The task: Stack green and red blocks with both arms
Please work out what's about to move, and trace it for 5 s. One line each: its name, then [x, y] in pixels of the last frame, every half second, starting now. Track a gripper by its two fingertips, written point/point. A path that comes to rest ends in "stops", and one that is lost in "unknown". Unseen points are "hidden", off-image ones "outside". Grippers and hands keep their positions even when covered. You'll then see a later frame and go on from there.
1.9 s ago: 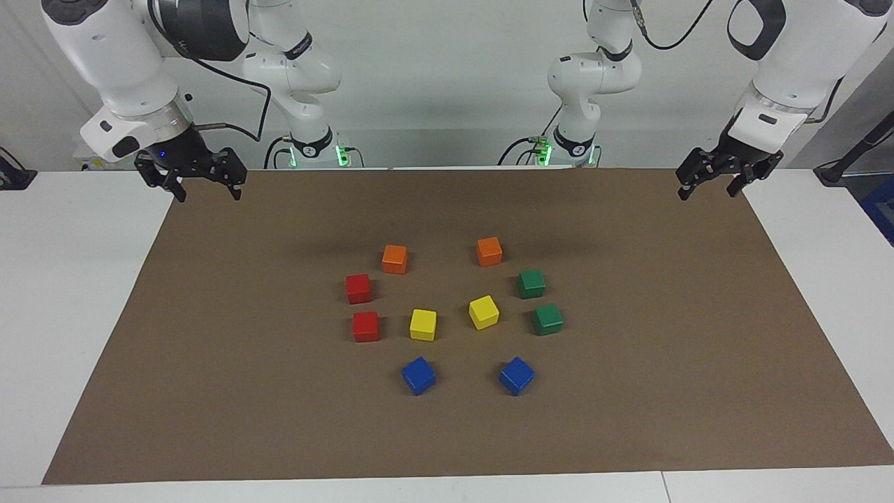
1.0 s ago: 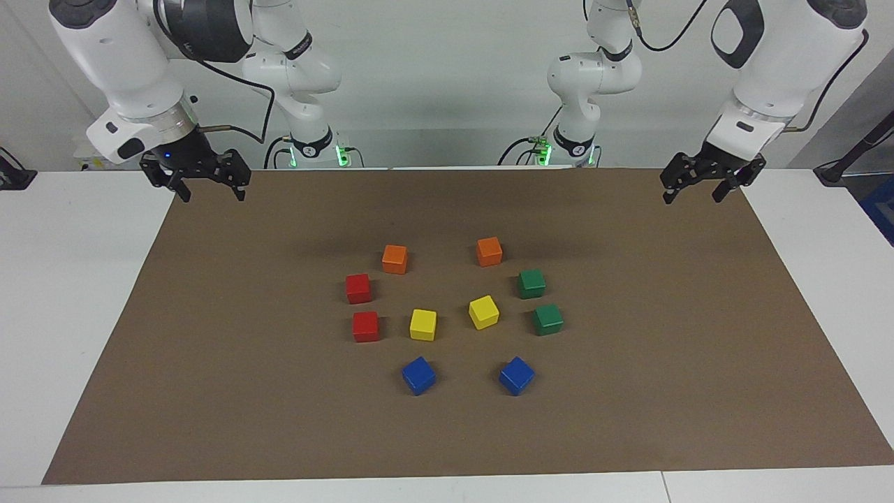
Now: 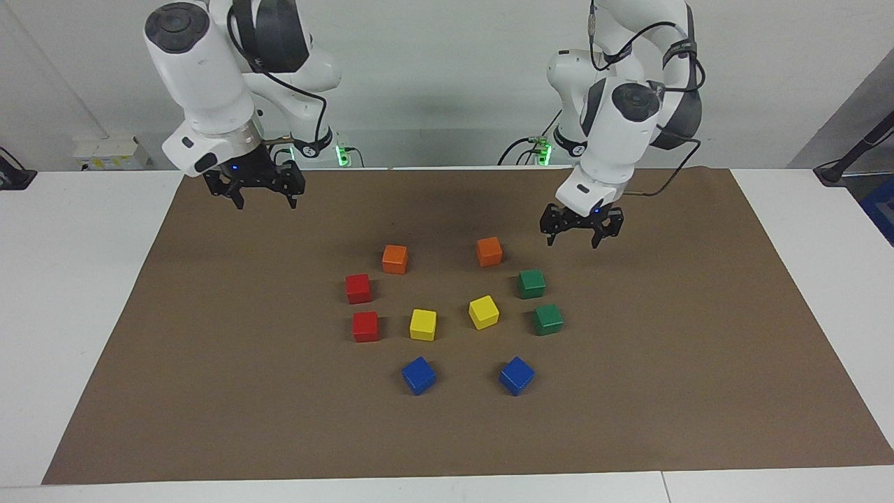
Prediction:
red block: [359, 288] [359, 288] [359, 288] [359, 288] [359, 288] [359, 288] [359, 288] [359, 288] [349, 285] [273, 296] [226, 306]
green block: [531, 284] [531, 284] [531, 284] [531, 284] [534, 285] [594, 273] [675, 258] [693, 258] [690, 264] [686, 269] [684, 271]
robot's left gripper: [535, 259]/[574, 260] [525, 279]/[562, 278] [511, 286]/[546, 284] [512, 288]/[545, 286] [518, 289]/[538, 288] [568, 281]/[589, 277] [666, 261]/[687, 259] [686, 261]/[706, 259] [678, 268]/[697, 267] stops
robot's right gripper: [278, 228]/[326, 228] [310, 264]/[355, 262] [318, 272]/[361, 270] [335, 283]/[376, 280] [339, 287]/[379, 283] [336, 288]/[376, 285] [337, 290]/[375, 287] [339, 294]/[375, 291] [333, 289]/[356, 288] [238, 299]/[265, 296] [218, 313]/[244, 309]

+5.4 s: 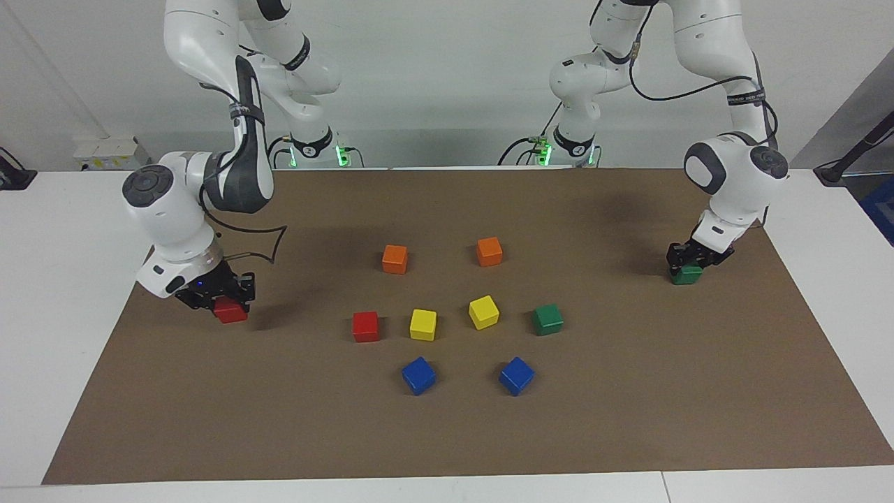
green block: [548, 320] [548, 320] [548, 320] [548, 320] [548, 320] [548, 320] [549, 320] [563, 314] [636, 284] [709, 265] [714, 264]
robot's left gripper: [675, 273]/[699, 273] [693, 266]/[733, 267] [633, 276]/[675, 276] [569, 302]/[610, 302] [539, 326]/[577, 325] [536, 329]/[573, 325] [538, 330]/[563, 327] [548, 327]/[570, 325] [618, 294]/[641, 291] [702, 272]/[726, 273] [696, 272]/[718, 273]
robot's right gripper: [219, 315]/[244, 311] [223, 319]/[247, 316] [225, 319]/[249, 316] [226, 322]/[250, 319] [229, 323]/[253, 320] [218, 322]/[256, 317] [193, 268]/[241, 262] [279, 233]/[327, 231] [301, 270]/[348, 268] [326, 314]/[370, 312] [336, 320]/[378, 319]

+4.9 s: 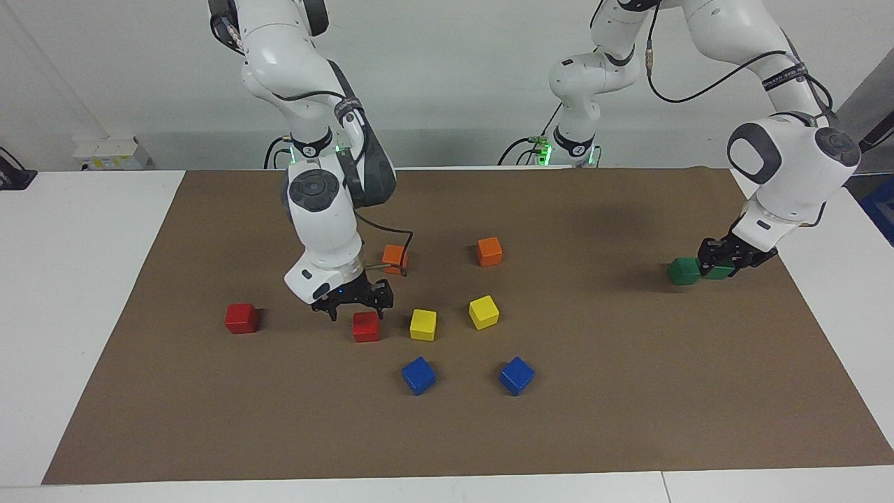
red block: [366, 327] [366, 327] [366, 327] [366, 327] [366, 327] [366, 327] [336, 320] [259, 302] [217, 296] [225, 303] [228, 306]
green block: [718, 264] [705, 262] stops
robot's left gripper: [698, 273]/[720, 274] [693, 271]/[715, 272] [691, 270]/[712, 271] [688, 268]/[713, 270] [686, 266]/[724, 268] [719, 254]/[763, 257] [718, 238]/[760, 233] [715, 207]/[757, 201] [710, 192]/[752, 187] [705, 181]/[748, 176] [705, 180]/[748, 175]
robot's right gripper: [337, 320]/[379, 318] [336, 323]/[377, 321] [337, 323]/[378, 321] [340, 325]/[381, 323] [342, 331]/[382, 329] [349, 333]/[378, 332] [344, 327]/[367, 326] [228, 302]/[255, 300] [205, 304]/[232, 303] [215, 308]/[241, 308] [220, 310]/[245, 310]

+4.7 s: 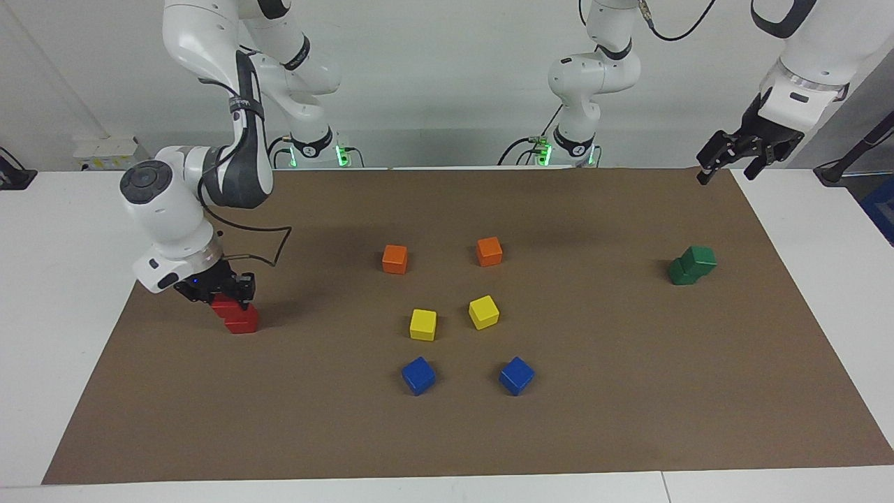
robot's right gripper: [219, 308]/[244, 307] [222, 311]/[247, 311] [222, 312]/[246, 312] [221, 313]/[245, 313] [224, 312]/[248, 312] [222, 314]/[247, 314] [222, 314]/[247, 314] [215, 313]/[254, 312] [214, 309]/[256, 308] [206, 260]/[255, 257] [206, 226]/[255, 224]

